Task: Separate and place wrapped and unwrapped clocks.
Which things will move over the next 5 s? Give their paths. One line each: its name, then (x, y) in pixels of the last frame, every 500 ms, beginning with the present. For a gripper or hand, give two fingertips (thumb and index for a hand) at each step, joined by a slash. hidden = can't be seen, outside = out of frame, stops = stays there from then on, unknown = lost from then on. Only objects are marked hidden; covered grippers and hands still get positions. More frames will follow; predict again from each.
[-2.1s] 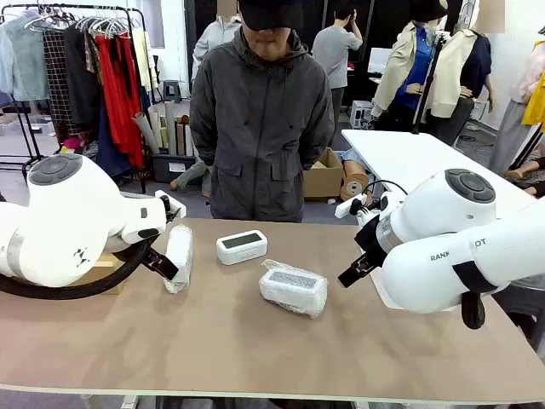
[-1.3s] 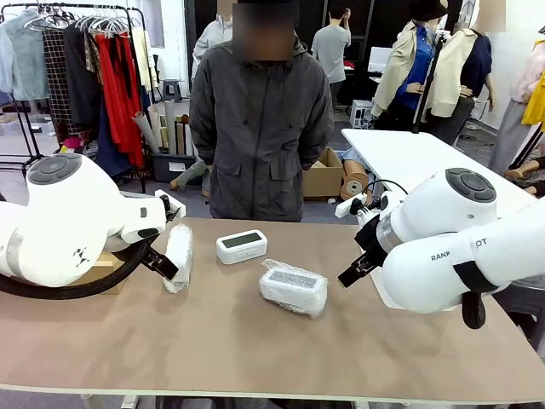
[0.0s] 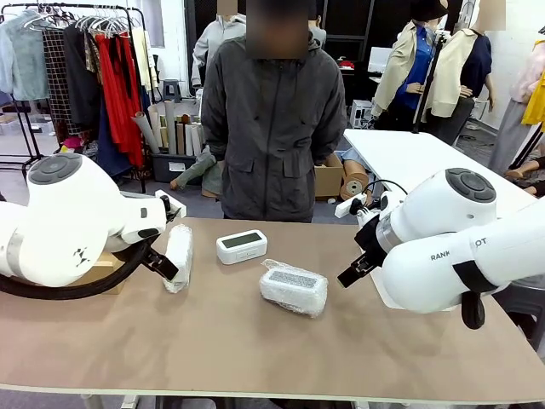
robot's left gripper: (171, 278)/(144, 260) (183, 283)/(159, 265) (169, 249)/(159, 230) (164, 231)/(167, 212) (162, 225)/(164, 205) (162, 227)/(165, 207) (152, 216)/(160, 198) (139, 182)/(152, 167) (143, 174)/(155, 158) stops
robot's right gripper: (367, 264)/(342, 283) (346, 269)/(321, 286) (340, 240)/(323, 254) (342, 211)/(332, 220) (346, 199)/(339, 212) (347, 201)/(340, 215) (345, 189)/(343, 204) (356, 157)/(358, 172) (368, 144)/(371, 159) stops

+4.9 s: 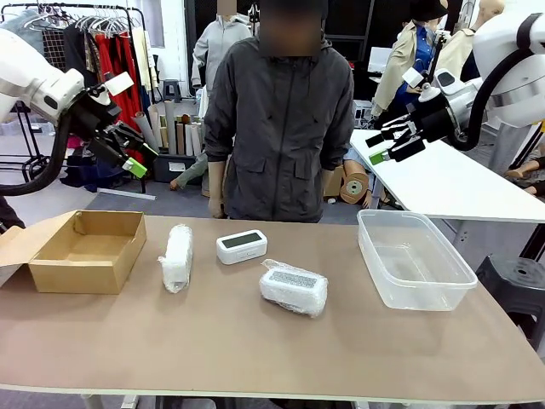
hand on the left: (221, 218)/(215, 222) (199, 212)/(190, 215) (190, 194)/(179, 204) (202, 205)/(186, 219) (202, 204)/(186, 217) (201, 203)/(184, 217) (201, 202)/(185, 215) (203, 199)/(187, 211) stops
robot's left gripper: (144, 174)/(155, 159) (144, 174)/(155, 159) (144, 174)/(155, 159) (144, 174)/(155, 159) (144, 174)/(155, 159) (144, 174)/(155, 159) (144, 178)/(153, 165) (158, 184)/(144, 171) (162, 188)/(146, 175) (152, 200)/(129, 185) (176, 215)/(139, 205)

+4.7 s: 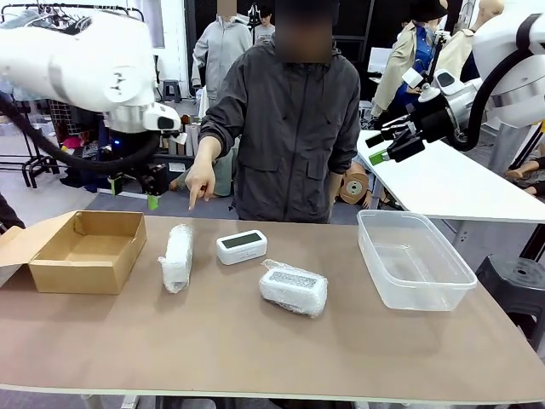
bubble-wrapped white clock: (177, 258) (177, 258) (177, 258) (177, 258) (177, 258) (177, 258) (177, 258) (176, 257) (172, 244) (162, 200) (168, 158)
hand on the left: (207, 199)/(191, 210) (207, 199)/(191, 211) (208, 199)/(191, 212) (209, 200)/(193, 212) (213, 201)/(197, 213) (211, 203)/(196, 215) (210, 202)/(195, 215) (216, 199)/(203, 209) (226, 208)/(218, 213) (232, 215)/(227, 218) (232, 216)/(227, 219)
robot's left gripper: (151, 207)/(120, 193) (195, 209)/(159, 203) (199, 207)/(165, 202) (203, 220)/(169, 214) (201, 235)/(167, 232) (197, 244)/(164, 242) (197, 255)/(163, 253) (186, 259)/(166, 257) (185, 247)/(166, 245) (175, 201)/(156, 197) (183, 156)/(163, 152)

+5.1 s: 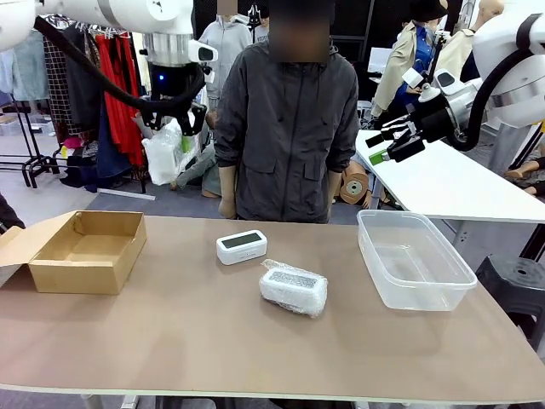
bubble-wrapped white clock: (170, 151) (172, 149) (172, 149) (172, 149) (140, 161) (108, 174) (76, 186) (81, 195) (85, 206) (81, 223) (77, 230)
robot's left gripper: (186, 150)/(165, 146) (187, 148)/(167, 144) (187, 149)/(167, 145) (187, 149)/(167, 145) (175, 150)/(156, 145) (115, 165)/(96, 158) (90, 185)/(69, 181) (93, 187)/(72, 183) (100, 206)/(80, 203) (93, 220)/(72, 221) (88, 227)/(68, 228)

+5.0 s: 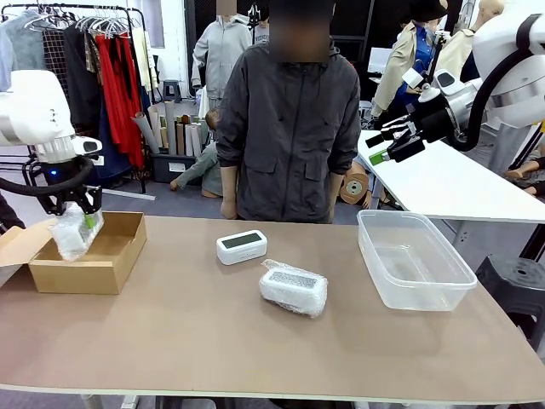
bubble-wrapped white clock: (77, 230) (76, 235) (76, 238) (77, 242) stops
robot's left gripper: (88, 227)/(68, 228) (86, 232)/(67, 230) (87, 237)/(67, 235) (87, 242)/(68, 240) (86, 247)/(67, 245) (89, 245)/(64, 242) (93, 230)/(58, 226) (93, 215)/(57, 212) stops

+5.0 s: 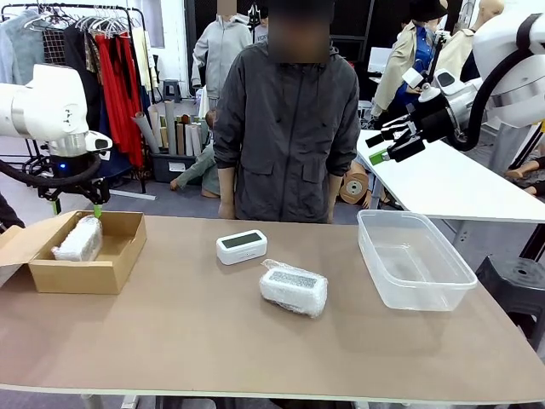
hand on the left: (232, 219)/(227, 222) (232, 219)/(227, 222) (231, 218)/(225, 221) (231, 218)/(225, 220) (232, 218)/(226, 220) (232, 217)/(227, 220) (232, 217)/(227, 220) (232, 217)/(226, 220) (230, 218)/(224, 220) (222, 219)/(216, 222) (214, 221)/(208, 225)
hand on the right: (327, 222)/(327, 228) (327, 222)/(327, 228) (324, 222)/(324, 227) (324, 221)/(324, 226) (324, 221)/(324, 226) (324, 221)/(324, 226) (324, 221)/(324, 226) (323, 221)/(323, 226) (323, 219)/(323, 224) (322, 208)/(325, 214) (322, 197)/(327, 205)
robot's left gripper: (94, 217)/(57, 213) (114, 209)/(87, 206) (117, 186)/(110, 184) (120, 155)/(124, 148) (120, 161)/(123, 155) (123, 178)/(133, 162) (131, 166)/(139, 149) stops

